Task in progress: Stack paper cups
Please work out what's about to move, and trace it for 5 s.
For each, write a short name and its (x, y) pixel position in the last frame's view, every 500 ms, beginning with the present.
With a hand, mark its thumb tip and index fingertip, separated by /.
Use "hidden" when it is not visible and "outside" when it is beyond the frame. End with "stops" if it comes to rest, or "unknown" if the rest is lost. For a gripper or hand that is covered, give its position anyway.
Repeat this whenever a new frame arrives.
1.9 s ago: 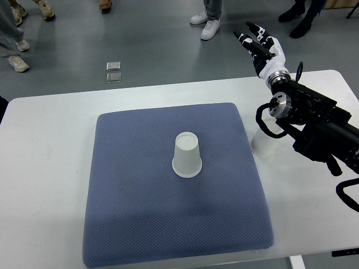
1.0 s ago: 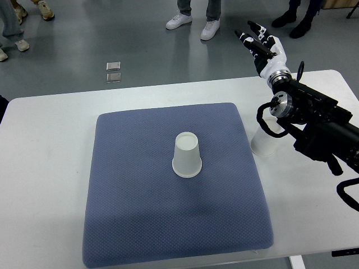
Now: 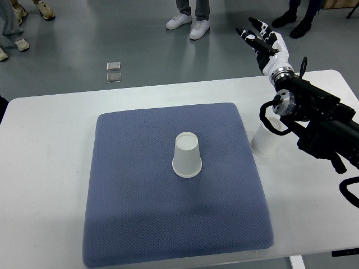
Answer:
right robot hand, black and white: (246, 37)/(249, 19) (240, 43)/(247, 23) (262, 79)/(256, 55) (276, 113)/(260, 96) (281, 133)/(261, 120) (279, 140)/(259, 128) (276, 145)/(257, 133) (276, 144)/(258, 134) (276, 144)/(259, 136) (275, 143)/(260, 137) (272, 141)/(260, 136)

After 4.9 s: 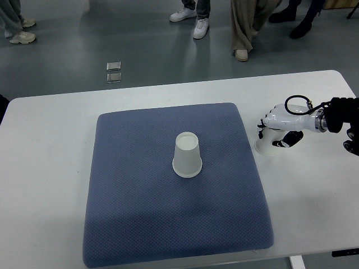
white paper cup: (270, 138) (269, 127) (247, 120) (225, 113) (203, 105) (197, 116) (191, 125) (192, 129) (194, 131) (192, 134) (189, 138)
right robot hand, black and white: (273, 143)/(261, 138) (270, 133)/(259, 128) (249, 125)/(236, 120) (228, 117)/(213, 112) (208, 109)/(191, 104) (201, 120)/(185, 115) (196, 130)/(180, 125) (196, 134)/(180, 129) (197, 136)/(182, 131) (201, 138)/(182, 130) (201, 139)/(179, 129)

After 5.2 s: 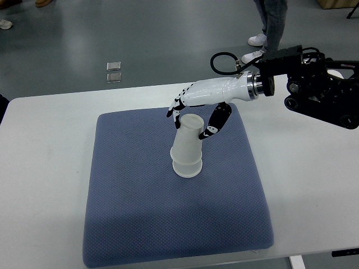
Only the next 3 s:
white paper cup: (187, 140) (187, 152) stops
right robot hand, black and white: (199, 138)/(178, 128) (199, 124)/(175, 113) (209, 95)/(189, 78) (217, 50)/(211, 25) (243, 37)/(248, 19) (260, 45)/(259, 26) (249, 49)/(248, 30)
human hand on the left: outside outside outside outside outside (28, 39)/(33, 37) (44, 45)/(48, 44)

